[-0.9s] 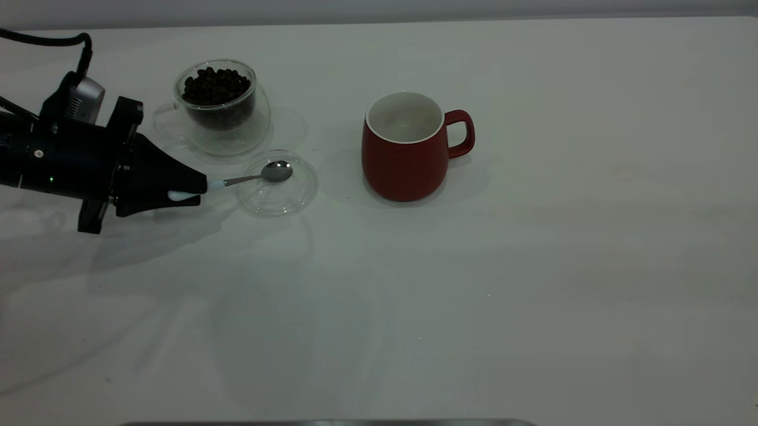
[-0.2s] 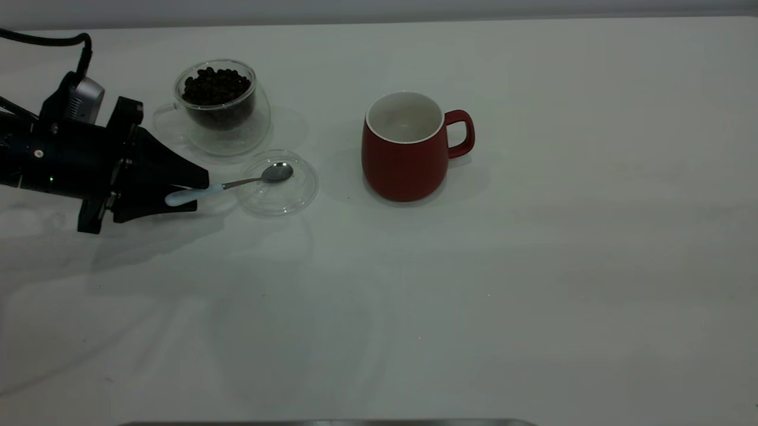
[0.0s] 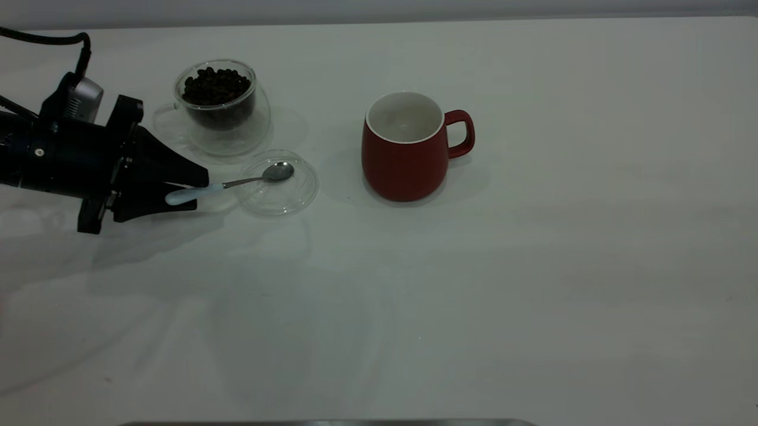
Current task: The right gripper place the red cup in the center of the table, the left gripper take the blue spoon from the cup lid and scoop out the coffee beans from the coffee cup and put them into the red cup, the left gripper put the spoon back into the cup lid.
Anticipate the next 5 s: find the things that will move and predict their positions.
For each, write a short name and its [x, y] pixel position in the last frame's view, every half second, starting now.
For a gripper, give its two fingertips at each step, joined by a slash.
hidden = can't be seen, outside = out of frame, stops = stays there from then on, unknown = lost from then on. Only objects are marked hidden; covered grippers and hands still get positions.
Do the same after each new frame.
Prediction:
robot's left gripper: [195, 207]/[207, 184] [192, 198]/[204, 174] [189, 201]/[201, 176] [186, 205]/[198, 180] [123, 177]/[128, 149] outside outside outside outside outside outside

